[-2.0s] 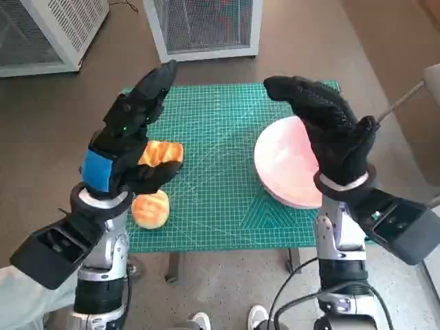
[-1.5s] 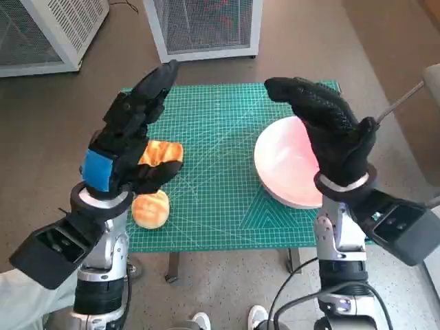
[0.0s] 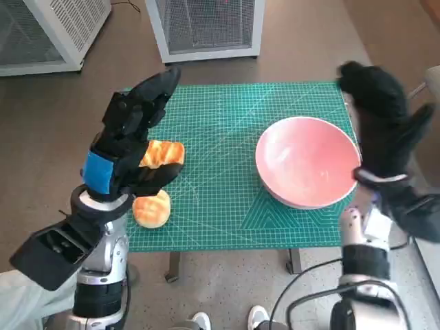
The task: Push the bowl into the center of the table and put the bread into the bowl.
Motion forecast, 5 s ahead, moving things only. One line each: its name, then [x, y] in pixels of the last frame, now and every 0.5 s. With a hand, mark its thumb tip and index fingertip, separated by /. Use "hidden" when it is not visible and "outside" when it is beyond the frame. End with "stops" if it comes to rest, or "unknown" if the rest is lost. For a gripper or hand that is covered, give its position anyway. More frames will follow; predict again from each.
pink bowl: [307, 162] [307, 162] [302, 163] [295, 164] [288, 165] [267, 168] [247, 171] [232, 172] stops
left robot hand: [181, 166]/[178, 69] [180, 168]/[177, 72] [179, 169]/[176, 74] [179, 170]/[176, 76] [178, 171]/[176, 78] [170, 178]/[167, 85] [155, 186]/[148, 95] [149, 187]/[140, 98] [151, 186]/[139, 100] [151, 179]/[142, 93] [154, 170]/[144, 85]
right robot hand: [432, 107]/[346, 65] [438, 111]/[388, 84] [426, 120]/[391, 102] [401, 132]/[368, 119] [377, 143]/[345, 135] [354, 133]/[322, 127] [330, 118]/[299, 116] [312, 112]/[281, 112] [319, 102]/[287, 102] [344, 78]/[300, 64] [364, 101]/[281, 72]

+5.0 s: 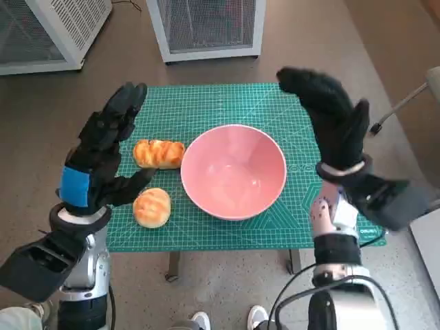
long ridged bread: [157, 155] [157, 155] [157, 155] [157, 155] [157, 155] [157, 155] [157, 155] hidden [157, 155] [154, 155] [144, 134]
left robot hand: [154, 170]/[144, 85] [164, 167]/[153, 78] [166, 165]/[156, 74] [164, 162]/[157, 74] [148, 160]/[149, 89] [139, 159]/[148, 105] [149, 165]/[160, 118] [157, 171]/[165, 132] [161, 171]/[170, 136] [157, 171]/[169, 139] [148, 149]/[156, 118]
right robot hand: [364, 101]/[281, 72] [361, 134]/[268, 100] [367, 133]/[271, 99] [372, 133]/[274, 97] [374, 132]/[276, 96] [377, 130]/[278, 97] [379, 131]/[281, 96] [377, 132]/[280, 99] [376, 134]/[281, 101] stops

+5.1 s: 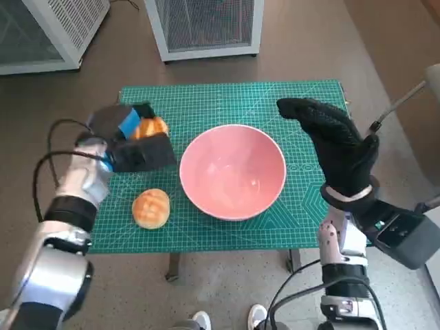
long ridged bread: [142, 129] [161, 96] [199, 131] [237, 166] [238, 173] [237, 175] stops
left robot hand: [146, 144]/[153, 113] [159, 115]/[173, 73] [191, 146]/[216, 112] [223, 177]/[259, 151] [215, 188]/[250, 153] [192, 197]/[226, 144] [170, 205]/[202, 136] [155, 219]/[182, 148] [142, 231]/[167, 162] [139, 230]/[174, 179] [145, 226]/[173, 178]
right robot hand: [374, 136]/[278, 102] [370, 137]/[276, 103] [368, 140]/[274, 108] [367, 144]/[273, 112] [368, 144]/[273, 113] [366, 144]/[272, 112] [364, 143]/[271, 112] [363, 141]/[269, 112] stops

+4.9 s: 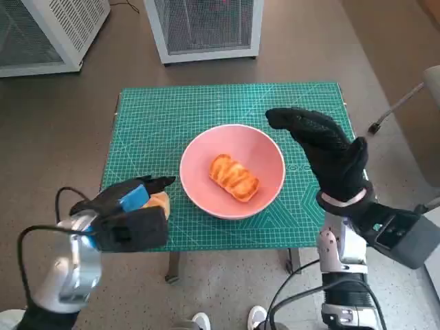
round bread bun: [151, 209] [148, 201] [145, 193] [148, 176] [180, 163] [217, 160] [227, 160] [230, 160] [227, 168] [222, 177] [218, 186]
left robot hand: [145, 228]/[174, 179] [143, 218]/[169, 177] [140, 209]/[164, 175] [146, 195]/[168, 157] [173, 184]/[202, 145] [206, 177]/[240, 146] [216, 177]/[249, 141] [220, 178]/[250, 134] [219, 171]/[239, 113] [217, 160]/[225, 89] [216, 150]/[212, 65]
right robot hand: [362, 139]/[267, 113] [362, 139]/[267, 113] [362, 139]/[267, 114] [361, 139]/[267, 114] [360, 139]/[266, 114] [362, 141]/[269, 115] [365, 143]/[271, 116] [367, 145]/[274, 116] [374, 138]/[277, 107] [382, 129]/[280, 96] [390, 121]/[284, 85]

